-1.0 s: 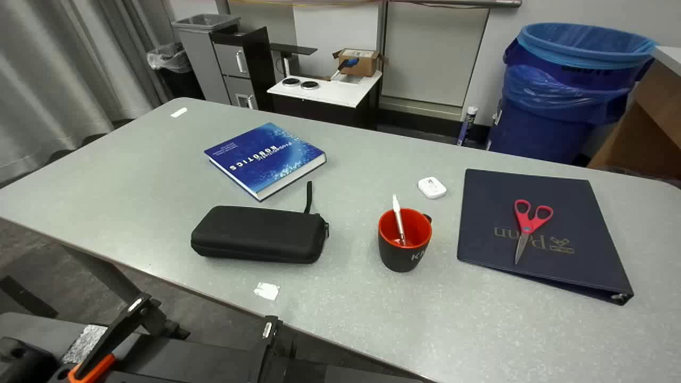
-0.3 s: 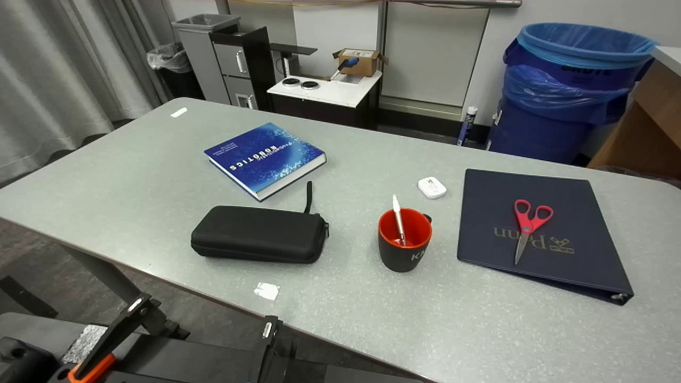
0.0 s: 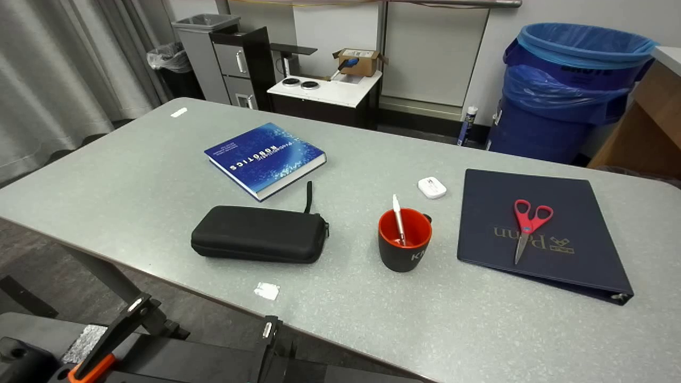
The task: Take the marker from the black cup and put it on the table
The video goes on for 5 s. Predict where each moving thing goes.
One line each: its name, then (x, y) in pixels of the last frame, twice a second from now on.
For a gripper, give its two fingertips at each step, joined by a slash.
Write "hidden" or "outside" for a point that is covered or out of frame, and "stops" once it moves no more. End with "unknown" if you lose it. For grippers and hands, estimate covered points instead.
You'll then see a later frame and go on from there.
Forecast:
white marker: (400, 224) (400, 224) (400, 224) (400, 224) (400, 224) (400, 224) (400, 224) (397, 225) (397, 222) (395, 186) (387, 166)
black robot gripper: outside (305, 104)/(379, 102) (314, 121)/(385, 121) (331, 149)/(395, 151) (353, 176)/(406, 181) (368, 197)/(412, 203) (369, 203)/(408, 209) (384, 202)/(400, 204) (391, 197)/(400, 198) (390, 158)/(398, 158) (382, 135)/(391, 136)

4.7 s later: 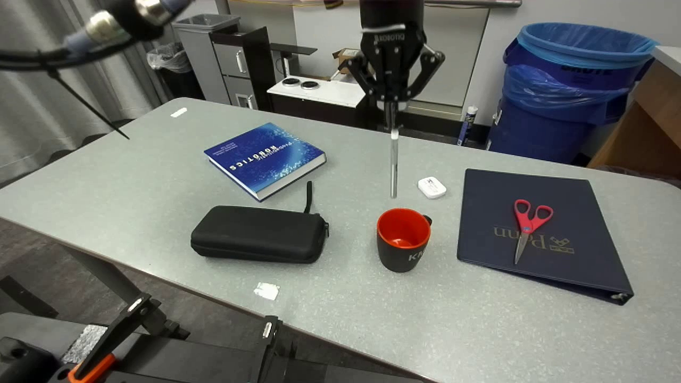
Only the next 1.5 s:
white marker: (394, 160) (380, 171) (367, 182) (356, 191)
black robot gripper: (387, 129)/(396, 129) (377, 141)/(386, 142) (367, 152)/(377, 155) (359, 162)/(369, 166)

